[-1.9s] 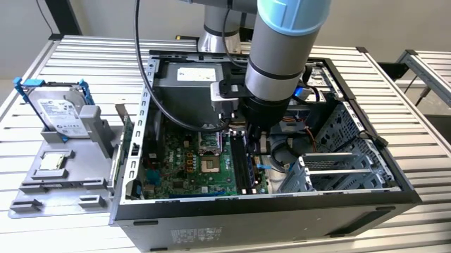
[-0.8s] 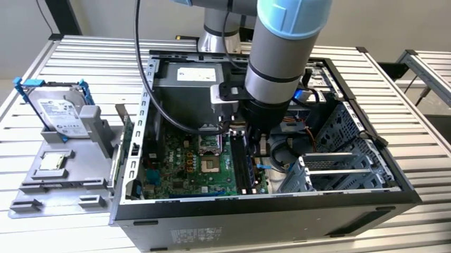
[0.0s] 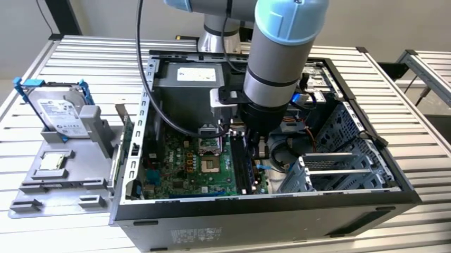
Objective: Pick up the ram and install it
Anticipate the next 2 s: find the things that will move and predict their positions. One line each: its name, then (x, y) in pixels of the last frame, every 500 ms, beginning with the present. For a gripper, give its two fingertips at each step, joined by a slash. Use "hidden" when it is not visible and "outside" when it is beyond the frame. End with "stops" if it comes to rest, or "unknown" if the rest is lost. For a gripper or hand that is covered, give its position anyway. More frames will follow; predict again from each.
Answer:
black robot gripper: (251, 157)/(250, 154) (253, 152)/(252, 149) (255, 147)/(254, 144) (257, 142)/(256, 139) (258, 139)/(257, 136)

